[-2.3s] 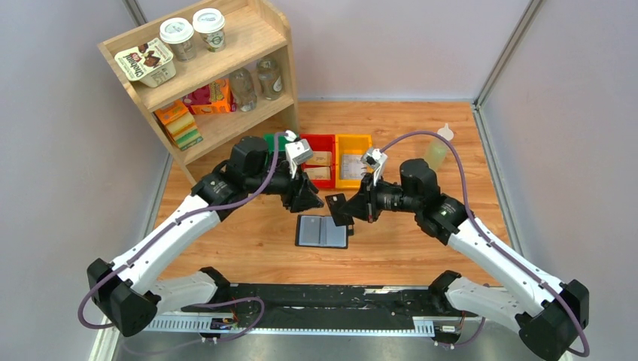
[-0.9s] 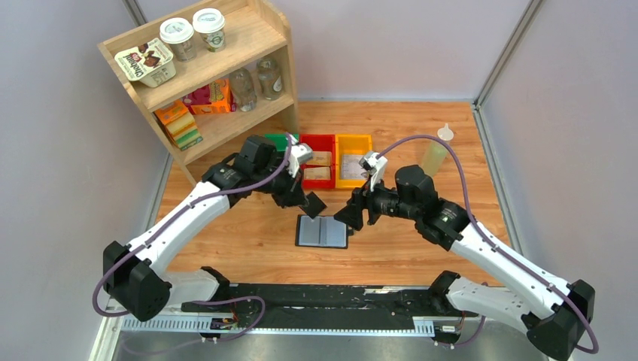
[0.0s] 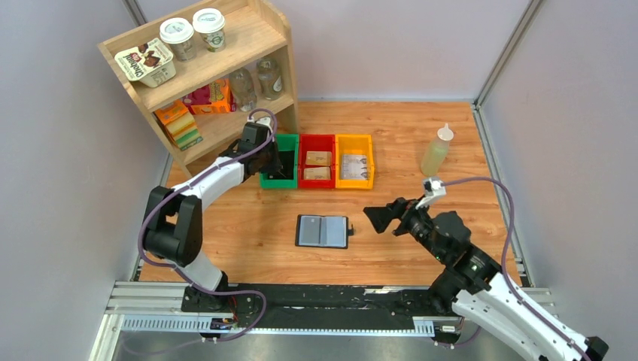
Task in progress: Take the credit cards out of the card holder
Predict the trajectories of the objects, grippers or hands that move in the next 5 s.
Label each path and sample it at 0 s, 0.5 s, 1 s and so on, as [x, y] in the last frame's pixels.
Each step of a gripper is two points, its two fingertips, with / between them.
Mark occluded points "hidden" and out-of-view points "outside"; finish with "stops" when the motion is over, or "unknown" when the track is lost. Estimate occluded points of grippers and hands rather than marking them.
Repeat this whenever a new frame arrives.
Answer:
robot's left gripper: [280, 165]/[280, 165] [283, 164]/[291, 162] [268, 163]/[280, 161] [276, 166]/[281, 165] [284, 158]/[287, 157] [277, 159]/[280, 159] [270, 160]/[273, 160] [262, 166]/[273, 166] [289, 218]/[299, 218] [301, 230]/[311, 230] [308, 233]/[318, 232]
robot's right gripper: [365, 209]/[385, 205] [360, 209]/[383, 207] [333, 218]/[359, 212] [320, 223]/[345, 213] [323, 224]/[348, 215] [323, 225]/[348, 215] [324, 226]/[349, 216] [320, 224]/[346, 214] [321, 228]/[336, 222] [335, 228]/[343, 226] [335, 228]/[343, 227]

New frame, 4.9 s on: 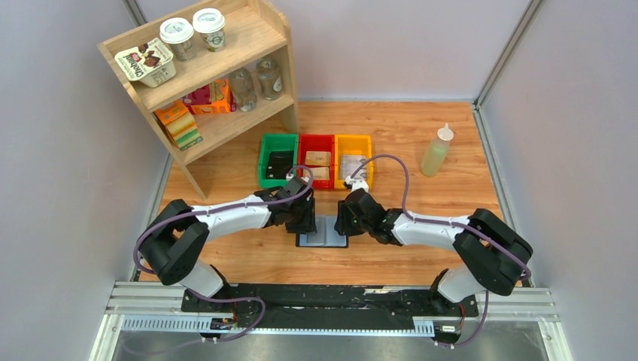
robot's right gripper: [335, 228]/[343, 227] [335, 229]/[343, 228] [344, 231]/[360, 230] [339, 227]/[353, 224] [326, 233]/[336, 232] [324, 234]/[330, 234] [325, 232]/[327, 232] [323, 234]/[326, 234] [328, 232]/[329, 232] [333, 231]/[333, 231] [339, 231]/[339, 231]

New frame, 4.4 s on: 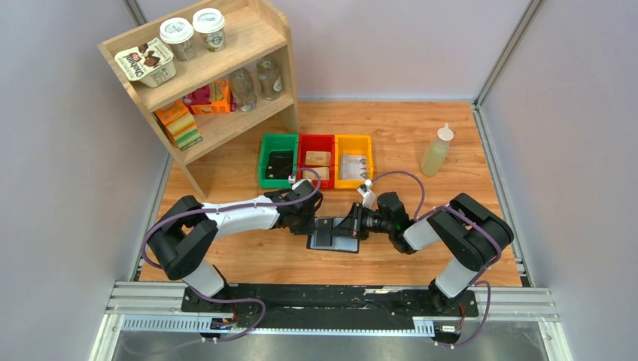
black credit card: [324, 232] [328, 232] [332, 232] [341, 232] [355, 224] [359, 217] [357, 222] [357, 222] [315, 194] [284, 171] [280, 165]
robot's left gripper: [313, 233]/[313, 233] [313, 232]/[313, 232] [330, 223]/[330, 223] [327, 227]/[327, 227] [323, 224]/[327, 224] [334, 200]/[346, 207] [348, 208]/[352, 217] [351, 218]/[351, 218] [316, 194]/[316, 194] [269, 171]/[269, 171] [281, 158]/[281, 158]
robot's right gripper: [330, 231]/[330, 231] [338, 231]/[338, 231] [339, 232]/[339, 232] [346, 232]/[346, 232] [362, 226]/[362, 226] [366, 217]/[366, 217] [364, 222]/[364, 222] [364, 224]/[365, 222] [365, 213]/[382, 201] [375, 209]/[396, 199] [376, 210]/[397, 200]

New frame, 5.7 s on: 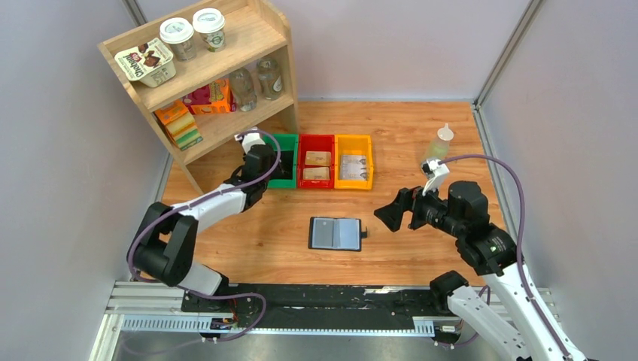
robot's left gripper: [267, 164]/[278, 160] [276, 157]/[281, 156] [276, 168]/[278, 168] [284, 157]/[296, 158] [270, 213]/[284, 212] [279, 222]/[292, 221] [285, 222]/[298, 223] [306, 224]/[313, 224] [316, 222]/[321, 222] [318, 227]/[320, 227] [317, 232]/[317, 232]
robot's right gripper: [375, 212]/[397, 203] [372, 210]/[395, 205] [366, 206]/[389, 203] [345, 226]/[371, 217] [326, 240]/[351, 227] [314, 240]/[340, 231] [324, 239]/[339, 236] [341, 232]/[354, 232] [358, 222]/[372, 224] [330, 223]/[339, 224] [326, 230]/[334, 233]

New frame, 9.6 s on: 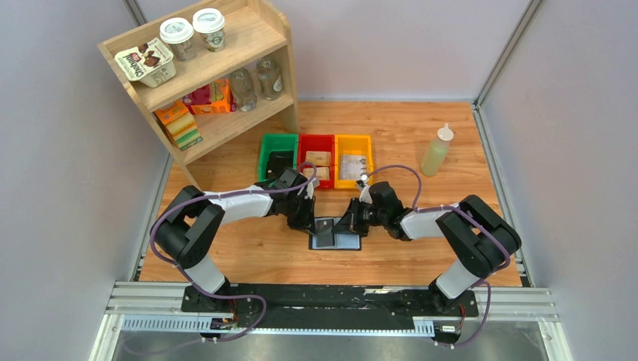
black credit card: [325, 232] [328, 232] [331, 231] [343, 226] [352, 216] [340, 215] [335, 220] [331, 212] [288, 181] [280, 167] [281, 166]
robot's left gripper: [316, 234]/[316, 234] [316, 234]/[316, 234] [316, 234]/[316, 234] [317, 234]/[317, 234] [308, 213]/[319, 216] [315, 198]/[323, 209] [325, 220]/[326, 221] [324, 218]/[324, 218] [288, 185]/[288, 185] [278, 169]/[278, 169] [277, 171]/[282, 170]
robot's right gripper: [331, 230]/[331, 230] [334, 228]/[334, 228] [332, 232]/[332, 232] [348, 225]/[348, 225] [358, 212]/[358, 212] [344, 214]/[344, 214] [338, 217]/[338, 217] [335, 220]/[341, 208] [342, 211]/[358, 198] stops

